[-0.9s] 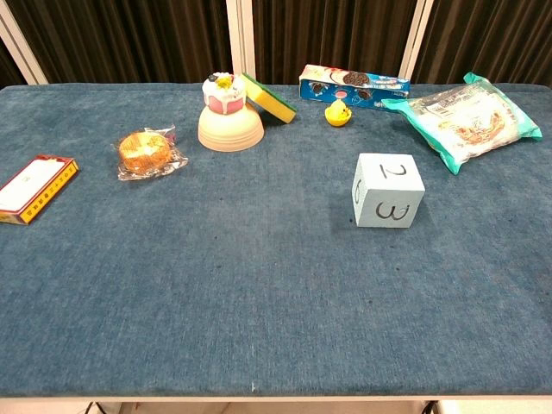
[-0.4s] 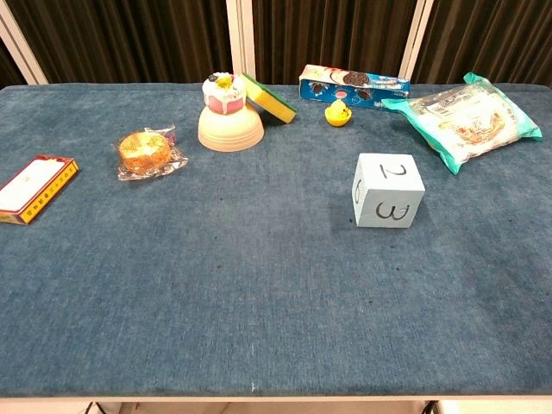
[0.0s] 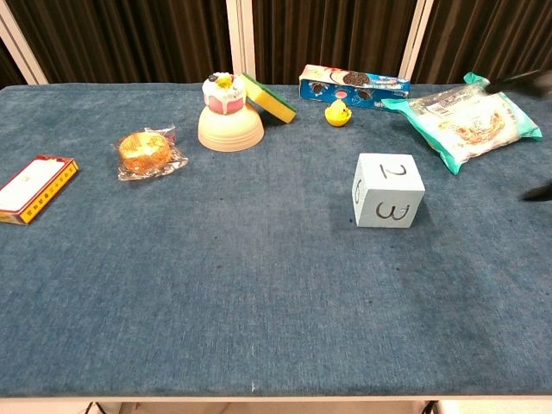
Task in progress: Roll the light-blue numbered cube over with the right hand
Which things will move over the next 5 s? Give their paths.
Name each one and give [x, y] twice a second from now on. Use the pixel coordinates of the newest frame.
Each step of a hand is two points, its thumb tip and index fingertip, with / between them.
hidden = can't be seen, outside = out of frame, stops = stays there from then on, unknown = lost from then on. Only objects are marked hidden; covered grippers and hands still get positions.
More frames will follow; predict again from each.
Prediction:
light-blue numbered cube: [386, 190] [386, 190] [386, 190] [365, 178] [350, 164] [373, 176] [379, 183] [392, 183] [392, 183] [392, 183] [385, 178]
five-fingered robot hand: [521, 198]/[485, 90] [405, 213]/[370, 126] [380, 216]/[355, 156] [355, 198]/[339, 148] [339, 177]/[329, 131] [368, 186]/[359, 143] [374, 199]/[371, 148] [405, 204]/[392, 116] [429, 201]/[394, 122] [397, 208]/[356, 139] [379, 199]/[359, 145]

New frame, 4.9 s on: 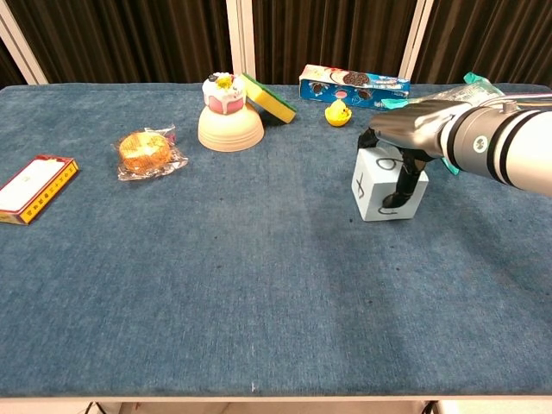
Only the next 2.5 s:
light-blue numbered cube: [389, 183] [369, 158] [377, 153] [371, 170] [374, 179] [378, 180]
five-fingered robot hand: [384, 204]/[360, 151] [361, 176]/[355, 119] [369, 165]/[379, 114] [365, 183]/[372, 134] [376, 196]/[378, 129] [474, 171]/[467, 73]

